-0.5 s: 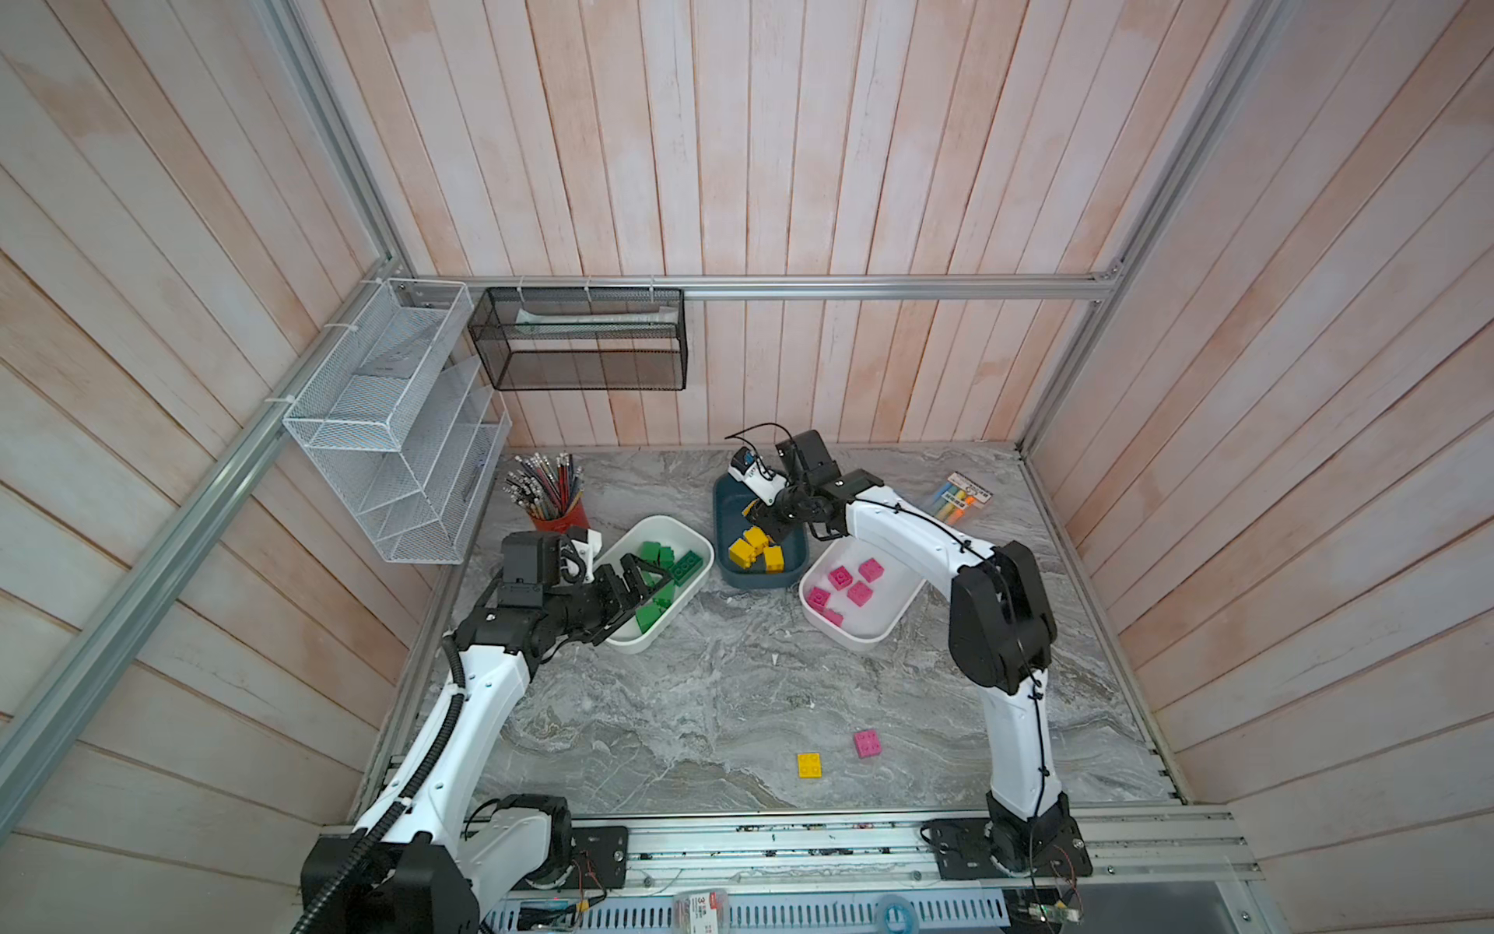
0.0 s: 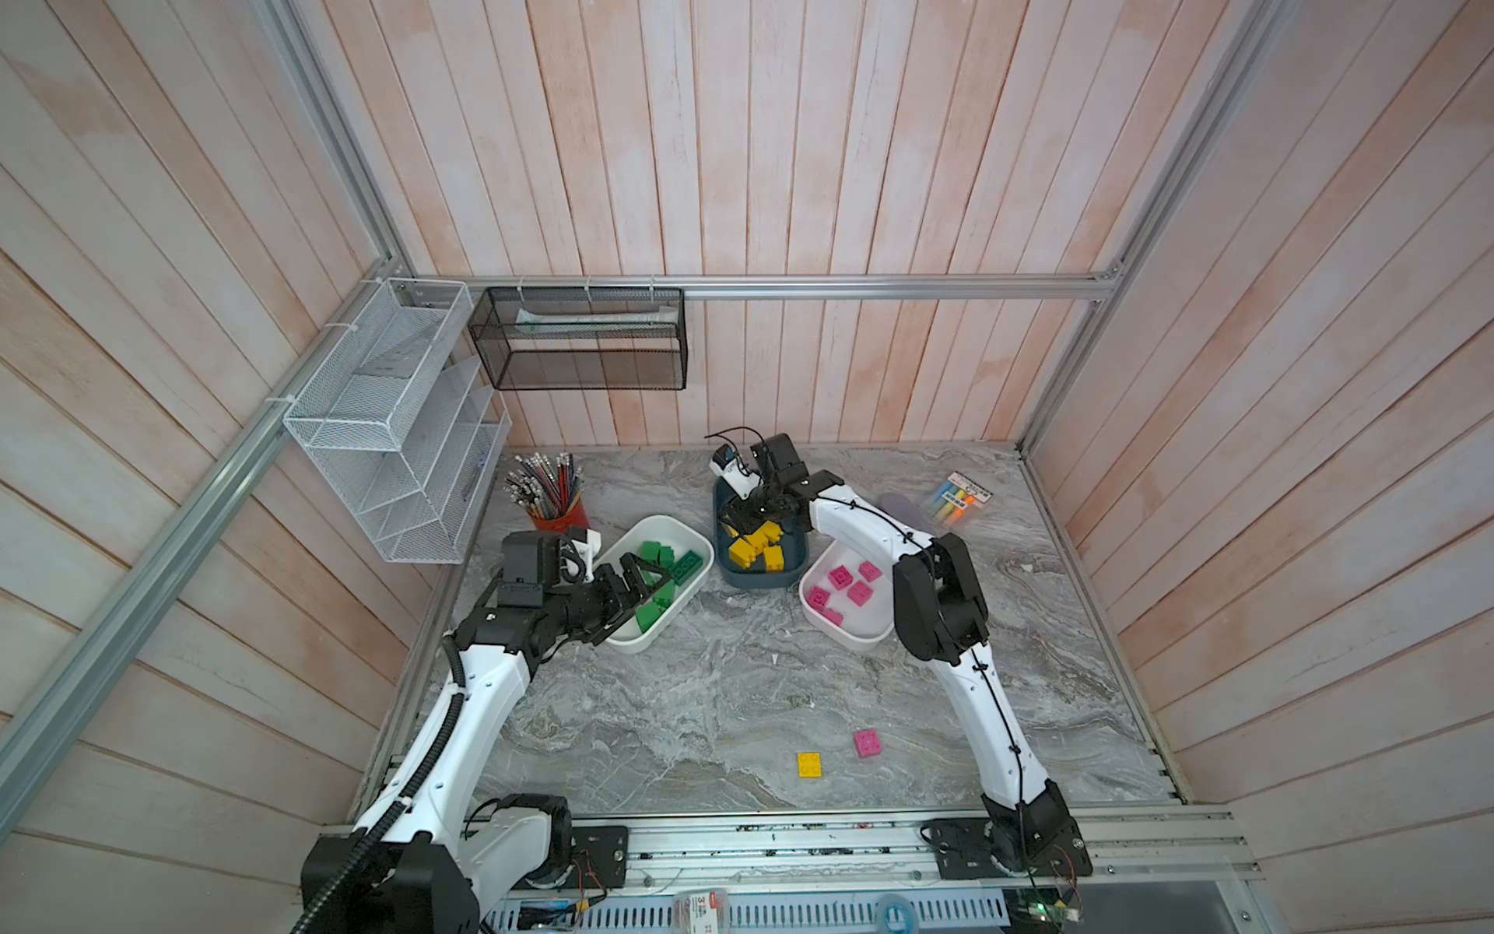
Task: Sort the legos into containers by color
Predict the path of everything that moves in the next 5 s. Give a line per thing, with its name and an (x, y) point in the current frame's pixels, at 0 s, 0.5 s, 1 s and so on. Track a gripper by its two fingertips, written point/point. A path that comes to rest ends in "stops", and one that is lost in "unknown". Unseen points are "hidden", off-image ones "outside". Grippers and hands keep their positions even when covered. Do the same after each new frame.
yellow lego brick: (808, 764) (808, 764) (808, 764) hidden hidden hidden hidden hidden hidden (749, 514) (749, 514)
robot's left gripper: (635, 609)/(669, 575) (636, 606)/(670, 573) (639, 607)/(674, 575) (639, 607)/(674, 575) (639, 608)/(674, 577) (639, 611)/(674, 579) (641, 603)/(675, 571) (642, 584)/(676, 553) (642, 584)/(676, 552) (651, 592)/(683, 561) (666, 600)/(698, 570)
robot's right gripper: (716, 517)/(733, 502) (760, 553)/(781, 527) (803, 732)/(809, 687) (808, 786)/(805, 739) (813, 774)/(812, 739) (805, 760)/(805, 740) (787, 585)/(795, 570) (756, 524)/(765, 513) (751, 527)/(772, 504) (805, 598)/(833, 579) (843, 738)/(879, 727)

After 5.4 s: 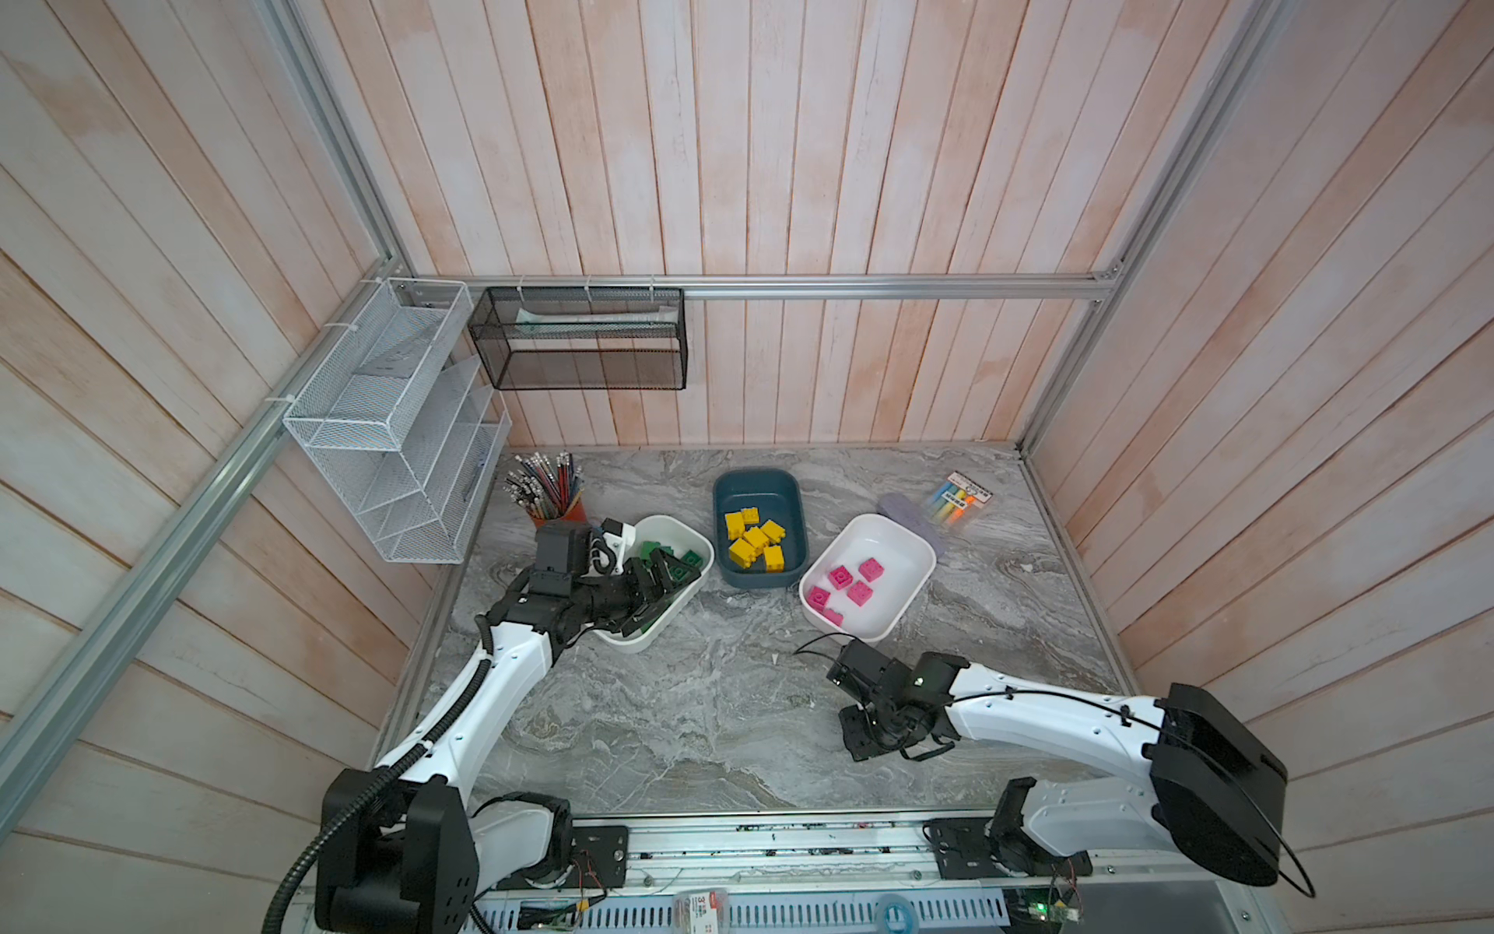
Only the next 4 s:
robot's left gripper: (667, 604)/(699, 573) (665, 614)/(697, 583) (665, 613)/(697, 581) (661, 603)/(694, 573) (631, 586)/(669, 558) (545, 592)/(599, 574) (530, 590)/(587, 579) (539, 567)/(595, 562) (548, 570)/(603, 567)
robot's right gripper: (847, 742)/(876, 734) (856, 740)/(873, 734) (856, 584)/(873, 582) (850, 596)/(866, 592) (854, 561)/(895, 553) (941, 535)/(998, 536) (940, 533)/(995, 535) (941, 547)/(996, 548) (934, 560)/(989, 559)

